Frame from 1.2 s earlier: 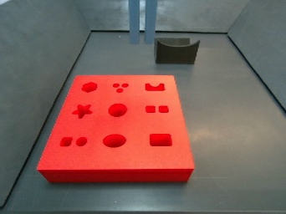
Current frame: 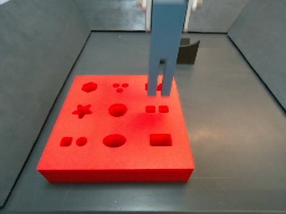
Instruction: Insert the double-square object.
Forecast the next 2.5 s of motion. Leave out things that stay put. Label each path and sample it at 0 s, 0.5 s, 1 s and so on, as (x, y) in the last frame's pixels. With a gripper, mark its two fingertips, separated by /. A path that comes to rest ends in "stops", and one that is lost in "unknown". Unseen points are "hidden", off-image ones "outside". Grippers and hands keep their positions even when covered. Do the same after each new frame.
blue double-square peg: (165, 42) (164, 61) (163, 65) (162, 67) (163, 76) (165, 89)
robot gripper: (149, 31)/(185, 32) (149, 50)/(183, 51) (149, 54)/(181, 55) (148, 56)/(181, 58) (148, 64)/(181, 66) (152, 78)/(182, 79)

